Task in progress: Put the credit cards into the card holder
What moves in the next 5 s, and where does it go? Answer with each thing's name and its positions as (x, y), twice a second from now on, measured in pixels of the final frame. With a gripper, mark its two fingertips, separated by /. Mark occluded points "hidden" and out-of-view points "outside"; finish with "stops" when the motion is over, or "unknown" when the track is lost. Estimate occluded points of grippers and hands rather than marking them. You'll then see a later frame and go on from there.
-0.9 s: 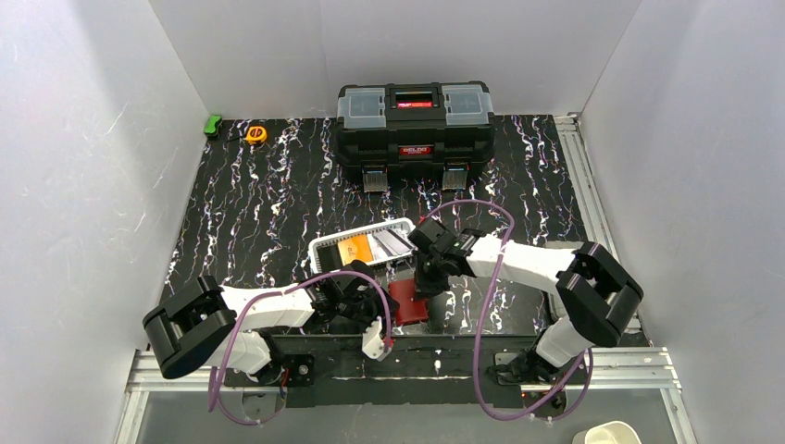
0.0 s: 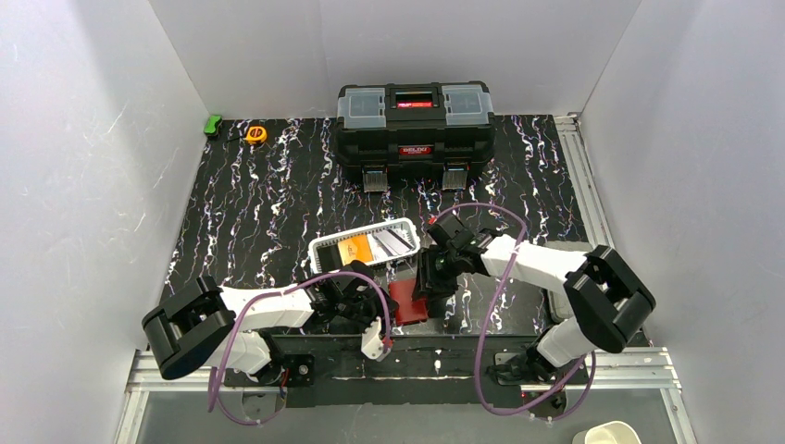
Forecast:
right gripper: (416, 298)/(430, 307) (403, 292)/(421, 295) (408, 295)/(422, 295) (411, 297)/(420, 297) stops

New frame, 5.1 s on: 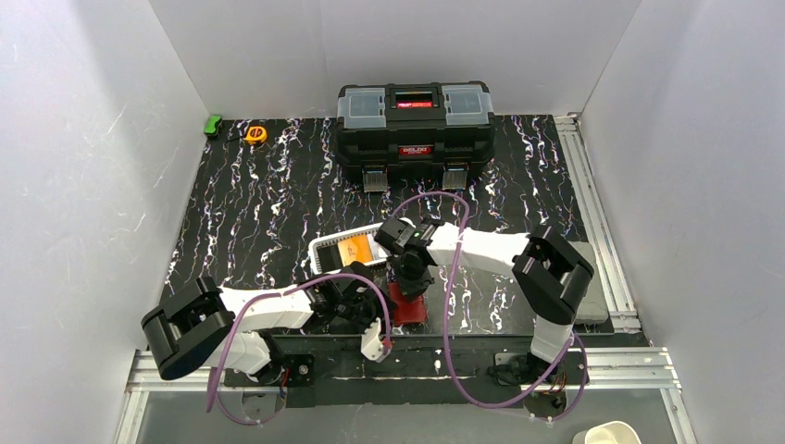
left gripper: (392, 298)/(396, 309) (392, 298)/(396, 309) (393, 298)/(397, 309) (387, 298)/(388, 310) (375, 298)/(372, 311) (337, 254)/(323, 272) (301, 226)/(291, 241) (283, 232)/(270, 241) (277, 234)/(261, 240) (286, 234)/(269, 238) (304, 235)/(286, 240)
right gripper: (407, 296)/(415, 297) (405, 298)/(412, 298) (403, 300)/(411, 299) (404, 301)/(413, 299) (407, 302)/(418, 299) (384, 278)/(400, 276) (404, 243)/(423, 242) (461, 224)/(478, 227) (499, 229)/(516, 232) (513, 234)/(532, 239) (515, 229)/(534, 237)

